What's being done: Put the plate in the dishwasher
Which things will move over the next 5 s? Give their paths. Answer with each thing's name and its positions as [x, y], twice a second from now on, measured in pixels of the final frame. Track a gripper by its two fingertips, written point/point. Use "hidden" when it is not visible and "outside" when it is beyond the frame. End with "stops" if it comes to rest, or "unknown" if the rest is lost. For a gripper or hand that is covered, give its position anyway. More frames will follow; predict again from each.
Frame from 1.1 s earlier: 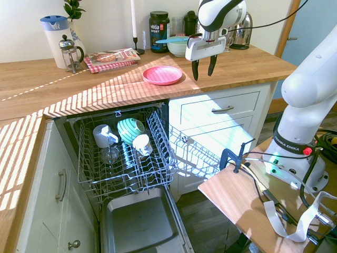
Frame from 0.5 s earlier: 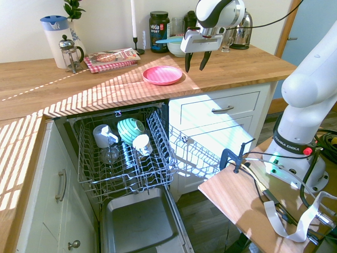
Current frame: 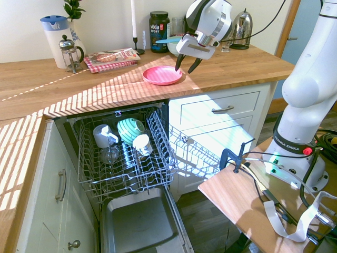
pink plate: [163, 75] [162, 76] [159, 76] [155, 75] [149, 67] [139, 67] [113, 94] [102, 121] [108, 138] [111, 150] [111, 151]
robot gripper: [176, 71]/[189, 73] [173, 69]/[183, 71] [169, 73]/[175, 75] [167, 72]/[171, 72] [160, 62]/[163, 62] [149, 57]/[150, 56] [120, 72]/[120, 70] [95, 111]/[96, 109] [96, 140]/[96, 137] [96, 151]/[96, 145] [91, 152]/[91, 139]

